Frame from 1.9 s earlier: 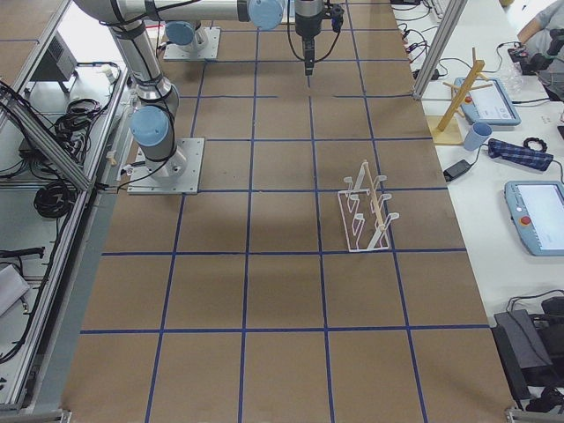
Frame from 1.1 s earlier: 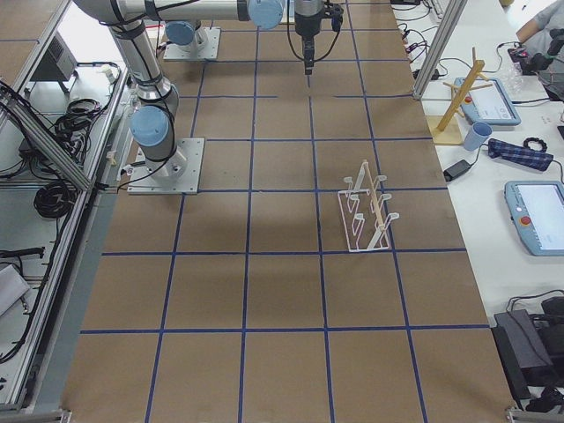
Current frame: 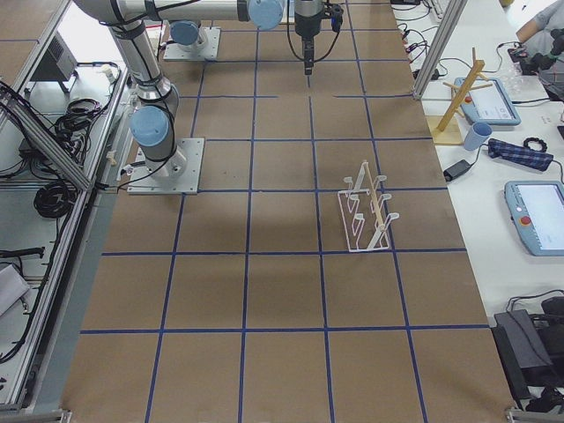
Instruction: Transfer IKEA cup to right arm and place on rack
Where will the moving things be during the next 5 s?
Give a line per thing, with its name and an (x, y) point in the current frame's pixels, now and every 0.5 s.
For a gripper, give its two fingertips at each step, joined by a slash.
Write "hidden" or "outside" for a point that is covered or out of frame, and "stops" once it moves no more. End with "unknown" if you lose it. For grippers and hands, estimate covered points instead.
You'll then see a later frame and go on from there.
robot's left gripper: outside outside outside outside outside outside outside/(293, 2) (302, 2)/(293, 6) (298, 6)/(295, 8) (297, 6)/(297, 6) (300, 6)/(299, 6)

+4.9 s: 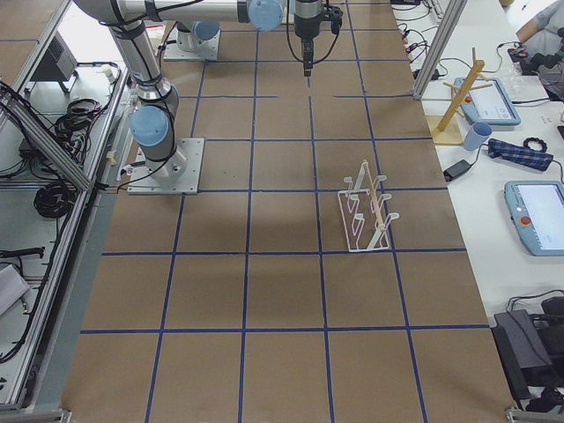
robot's left gripper: (298, 6)/(298, 6) (304, 5)/(303, 5) outside outside outside outside (288, 1)/(288, 0) stops
robot's right gripper: (306, 59)/(308, 76) (306, 59)/(308, 77) (307, 58)/(309, 76) (305, 45)/(315, 64) (308, 42)/(324, 62) (299, 26)/(321, 42) (277, 16)/(302, 27) (270, 3)/(296, 9) outside/(294, 0) outside outside

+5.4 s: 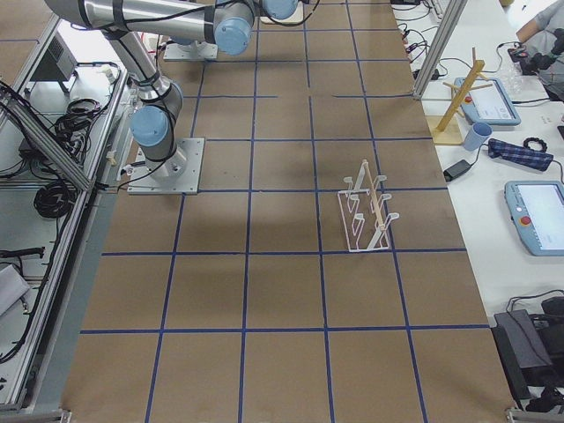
light blue cup: hidden hidden hidden hidden hidden hidden hidden hidden (324, 145) (334, 152) (341, 162)
robot's left gripper: (286, 4)/(286, 3) (286, 3)/(286, 3) (286, 3)/(286, 3) (286, 3)/(286, 3) (285, 3)/(287, 0) (283, 5)/outside outside outside outside outside outside
robot's right gripper: outside outside/(303, 1) outside/(302, 3) outside/(299, 2) outside/(298, 1) outside/(298, 2) (282, 20)/(300, 26) (291, 72)/(309, 77) (305, 132)/(323, 137) (326, 150)/(346, 155) (336, 162)/(356, 167)

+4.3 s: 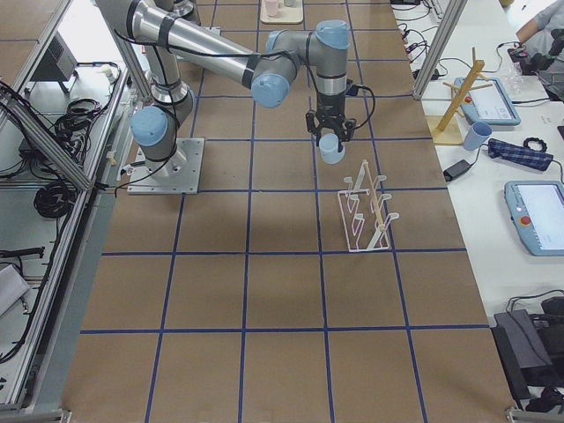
light blue cup: (331, 149) (338, 158) (345, 168) (350, 174) (350, 178) (349, 181) (347, 185) stops
robot's right gripper: (318, 145)/(337, 150) (334, 159)/(355, 164) (337, 167)/(358, 173) (340, 172)/(360, 178) (341, 175)/(361, 181) (338, 174)/(364, 181) (346, 160)/(373, 167) (331, 110)/(351, 121) (303, 74)/(311, 90) (303, 62)/(307, 78) (304, 59)/(308, 75)

